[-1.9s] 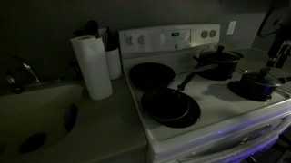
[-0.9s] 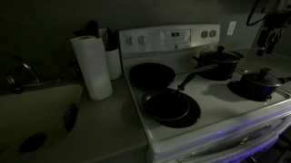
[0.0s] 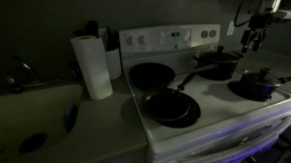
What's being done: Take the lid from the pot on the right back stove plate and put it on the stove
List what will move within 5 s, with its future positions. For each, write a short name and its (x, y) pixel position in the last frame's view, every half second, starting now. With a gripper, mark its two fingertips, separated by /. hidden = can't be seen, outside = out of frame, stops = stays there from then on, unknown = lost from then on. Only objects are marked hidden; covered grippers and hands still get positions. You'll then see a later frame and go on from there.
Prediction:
gripper: (254, 51)/(245, 53) (233, 54)/(218, 55) (237, 49)/(220, 49) (235, 52)/(219, 49) (229, 49)/(214, 46) (227, 53)/(212, 50) (228, 52)/(213, 49) (228, 51)/(215, 50) (225, 52)/(216, 51) (223, 52)/(217, 52) (223, 48)/(217, 48)

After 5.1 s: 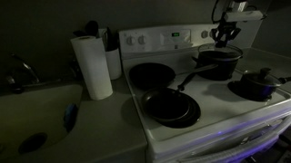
large glass lid with black knob: (220, 51) (223, 53) (221, 67) (218, 80) (224, 89) (235, 96) (235, 97) (236, 97) (239, 98) (245, 107) (246, 105)
black frying pan with silver handle: (155, 75) (155, 75) (155, 75) (156, 74) (158, 73) (159, 73) (158, 73) (158, 73) (158, 73) (161, 72) (161, 73)
gripper: (224, 47)/(217, 47) (227, 48)/(220, 48) (224, 60)/(217, 60) (220, 73)/(213, 74) (226, 82)/(219, 82) (242, 89)/(234, 91) (239, 91)/(231, 92) (238, 90)/(229, 91) (244, 90)/(234, 90) (249, 97)/(238, 96) (250, 95)/(239, 95)

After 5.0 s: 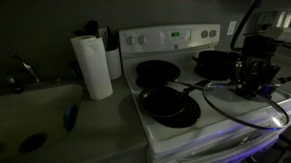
large glass lid with black knob: (246, 105) (251, 98) (266, 109) (280, 129) (279, 137) (256, 121) (241, 111) (226, 101) (221, 101) (217, 102) (216, 101)
gripper: (250, 95)/(239, 95) (253, 85)/(242, 85) (278, 91)/(263, 90) outside/(282, 116) outside/(281, 126) (260, 112)/(250, 112) (241, 104)/(233, 103) (230, 95)/(222, 95) (221, 94)/(214, 94) (221, 95)/(213, 95) (233, 91)/(215, 93)

